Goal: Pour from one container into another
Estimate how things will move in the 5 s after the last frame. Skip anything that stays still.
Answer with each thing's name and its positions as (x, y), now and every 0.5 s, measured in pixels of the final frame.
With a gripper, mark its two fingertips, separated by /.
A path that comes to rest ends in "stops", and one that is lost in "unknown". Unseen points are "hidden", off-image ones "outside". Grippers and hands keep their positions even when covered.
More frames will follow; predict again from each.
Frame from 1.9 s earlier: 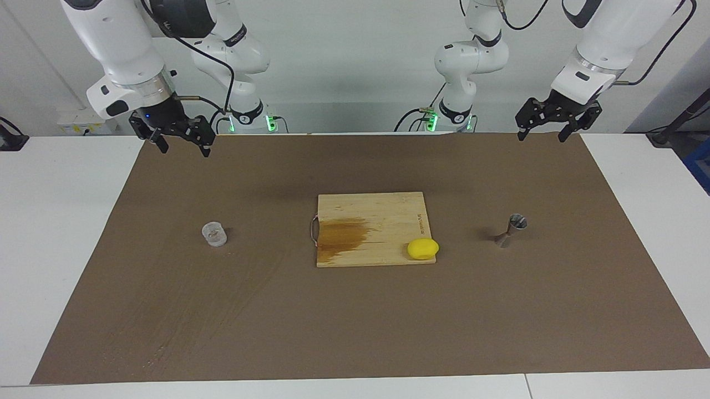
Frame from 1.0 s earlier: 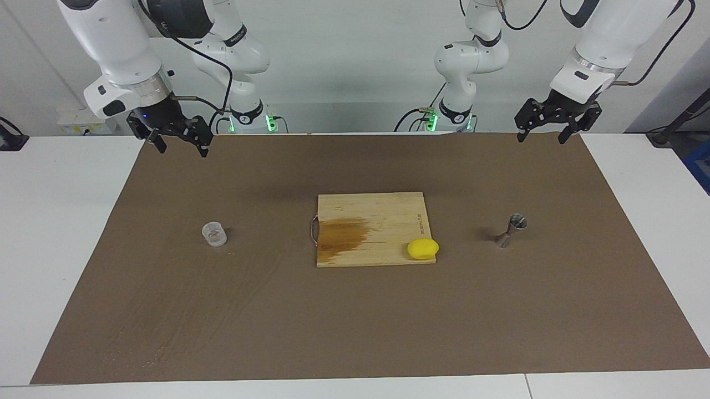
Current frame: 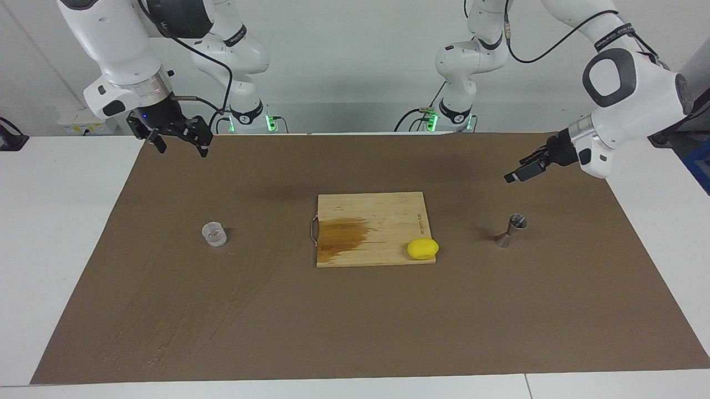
metal jigger: (511, 231) (511, 231) (511, 231) (511, 231) (511, 231) (511, 231) (511, 231) (504, 231) (470, 231) (404, 225) (360, 223)
robot's left gripper: (509, 179)/(522, 165) (538, 220)/(516, 196) (539, 226)/(513, 203) (536, 228)/(510, 206) (533, 233)/(507, 212) (532, 233)/(507, 214) (527, 233)/(505, 215) (520, 231)/(506, 219) (483, 231)/(470, 216) (414, 226)/(402, 210) (360, 222)/(350, 208)

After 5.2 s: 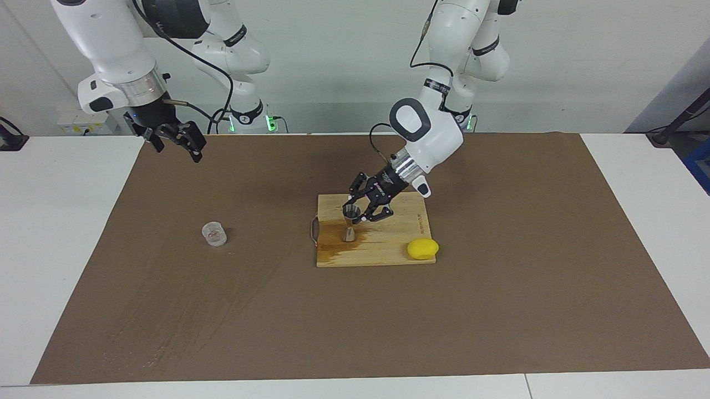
robot's left gripper: (354, 224)/(345, 211) (356, 226)/(346, 212) (359, 228)/(344, 209) (386, 221)/(363, 196) (478, 225)/(449, 205) (545, 224)/(524, 207) (541, 218)/(548, 200) (532, 193)/(564, 187) (523, 161)/(559, 160) (525, 149)/(562, 148) (525, 149)/(561, 149)
robot's right gripper: (162, 149)/(197, 159) (155, 150)/(190, 160) (165, 162)/(186, 183) (162, 190)/(169, 217) (183, 203)/(181, 232) (198, 210)/(193, 238) (201, 218)/(195, 245) (209, 226)/(203, 251) (214, 225)/(207, 250) (225, 226)/(221, 244) (223, 225)/(220, 239)

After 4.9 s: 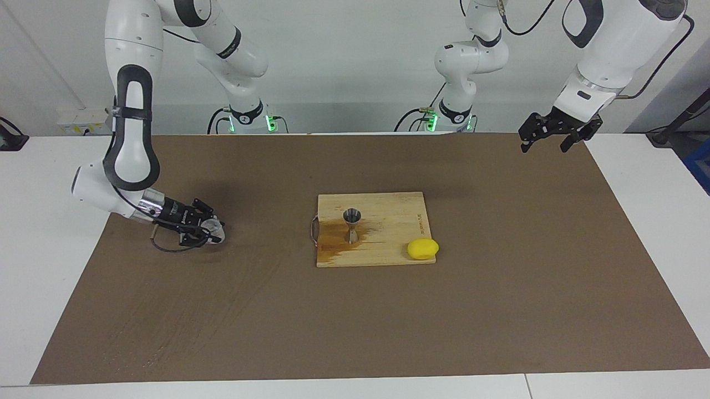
small clear glass: (213, 232) (237, 219) (275, 215) (302, 216) (320, 218) (329, 217) (331, 214) (334, 212) stops
robot's right gripper: (224, 227)/(221, 241) (245, 215)/(242, 229) (280, 215)/(277, 231) (329, 212)/(327, 228) (336, 214)/(337, 228) (335, 211)/(339, 225) (335, 212)/(341, 224) (336, 211)/(344, 223) (339, 210)/(348, 221) stops

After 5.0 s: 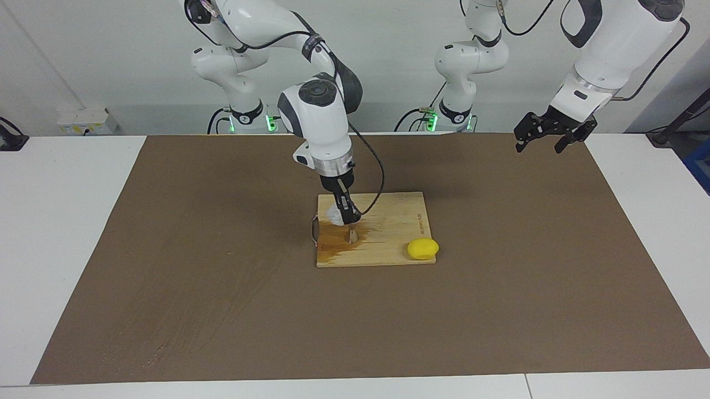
small clear glass: (338, 214) (333, 217) (311, 226) (275, 237) (237, 241) (224, 243) stops
robot's right gripper: (344, 210)/(348, 223) (343, 213)/(344, 228) (315, 227)/(312, 243) (287, 235)/(282, 251) (250, 238)/(245, 253) (235, 239)/(231, 253) (225, 231)/(218, 257) (196, 217)/(192, 242) (214, 210)/(235, 224) (209, 191)/(244, 195) (190, 164)/(229, 168)

